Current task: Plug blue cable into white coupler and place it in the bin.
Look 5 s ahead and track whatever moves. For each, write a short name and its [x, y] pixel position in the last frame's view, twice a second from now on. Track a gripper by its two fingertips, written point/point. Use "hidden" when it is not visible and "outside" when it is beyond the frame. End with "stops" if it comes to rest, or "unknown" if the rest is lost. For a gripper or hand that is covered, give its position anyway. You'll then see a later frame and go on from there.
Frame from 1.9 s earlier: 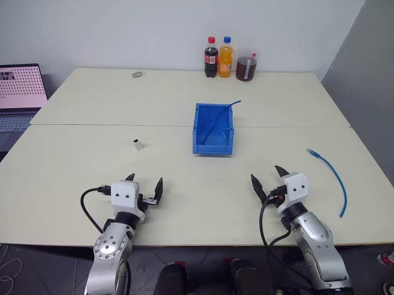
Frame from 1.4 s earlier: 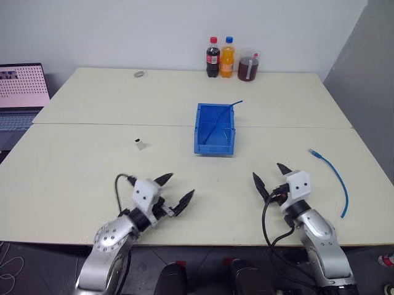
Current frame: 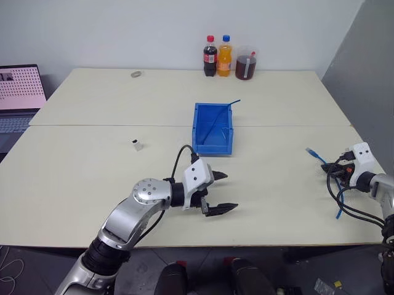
blue network cable: [335, 177] [293, 177] [222, 184] [223, 185] [224, 186] [225, 187] [228, 190] [247, 175] [264, 160] [268, 157] [271, 154]
left gripper: [228, 176]/[238, 205] [178, 190]/[189, 214] [146, 191]/[159, 211] [151, 185]/[165, 205] [167, 187]/[176, 201] [183, 189]/[187, 197] [191, 193]/[193, 198] [203, 183]/[205, 188] [212, 174]/[214, 178] [213, 172]/[215, 177] [215, 171]/[217, 175]
right gripper: [321, 167]/[324, 164] [269, 169]/[270, 166] [200, 183]/[201, 179] [199, 197]/[198, 176] [207, 200]/[209, 176] [215, 202]/[221, 175] [222, 211]/[229, 182] [220, 209]/[230, 182] [216, 189]/[227, 170] [214, 176]/[219, 165] [214, 171]/[218, 164]

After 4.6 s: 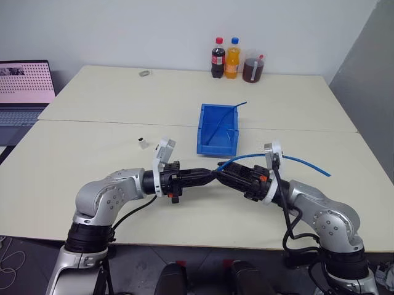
blue network cable: [269, 156] [271, 154] [270, 156] [270, 158] [271, 159] [272, 159] [272, 159] [277, 161] [282, 164] [281, 166] [267, 167]
white coupler: [143, 143] [143, 143] [143, 143] [143, 143] [143, 143] hidden hidden hidden [171, 167] [187, 181] [197, 188]
left gripper: [214, 172]/[215, 176] [215, 171]/[217, 175] [200, 167]/[207, 172] [161, 159]/[181, 161] [126, 153]/[156, 151] [128, 150]/[155, 146] [130, 146]/[154, 141] [146, 154]/[163, 154] [162, 162]/[172, 166] [184, 178]/[190, 186] [196, 184]/[200, 193]
right gripper: [213, 174]/[218, 163] [215, 171]/[217, 164] [215, 173]/[217, 168] [218, 175]/[220, 170] [220, 177]/[222, 172] [220, 176]/[222, 171] [221, 176]/[223, 171] [225, 179]/[227, 174] [229, 181]/[231, 176] [227, 185]/[229, 179] [216, 187]/[218, 181]

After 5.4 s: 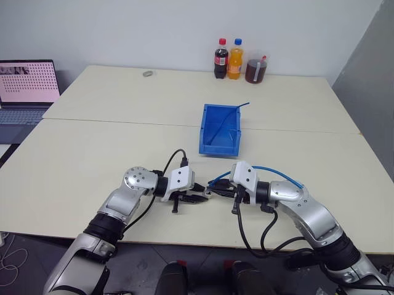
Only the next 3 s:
blue network cable: [255, 168] [254, 171] [250, 166] [257, 148] [271, 120] [261, 102] [240, 105]
white coupler: [206, 194] [206, 194] [205, 194] [209, 176] [215, 147] [217, 128] [216, 133]
left gripper: [206, 189]/[208, 199] [206, 189]/[208, 200] [205, 190]/[208, 200] [196, 174]/[204, 188] [183, 149]/[197, 168] [181, 136]/[199, 157] [182, 138]/[198, 158]
right gripper: [207, 188]/[209, 182] [209, 190]/[210, 185] [207, 192]/[207, 186] [211, 173]/[212, 168] [219, 141]/[220, 137] [230, 128]/[233, 119] [252, 150]/[257, 130]

